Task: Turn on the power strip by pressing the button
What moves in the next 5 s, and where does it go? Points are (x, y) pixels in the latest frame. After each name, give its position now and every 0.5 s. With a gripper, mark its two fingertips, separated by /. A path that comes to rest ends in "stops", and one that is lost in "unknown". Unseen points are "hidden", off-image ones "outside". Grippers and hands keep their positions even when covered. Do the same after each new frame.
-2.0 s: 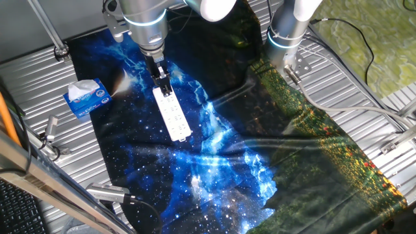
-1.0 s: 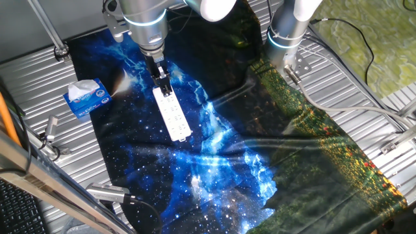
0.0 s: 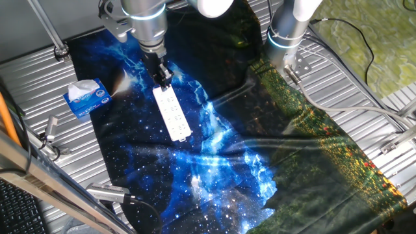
robot gripper: (164, 90)/(168, 88) (161, 88)/(165, 85) (161, 88)/(165, 85) (161, 87)/(165, 85) (161, 87)/(164, 85) (161, 88)/(165, 86) (160, 84)/(164, 83) (153, 80)/(157, 78) (153, 83)/(157, 81) stops

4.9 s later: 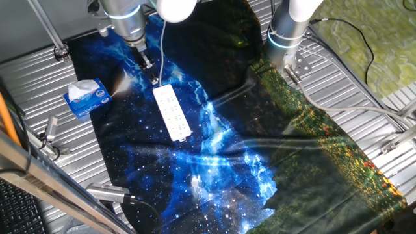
robot gripper: (153, 84)/(157, 82) (153, 84)/(157, 82) (153, 83)/(157, 81) (153, 84)/(157, 82) (153, 84)/(157, 82) (157, 84)/(161, 82) (159, 86)/(163, 84) (161, 88)/(165, 86) (162, 90)/(166, 88) stops

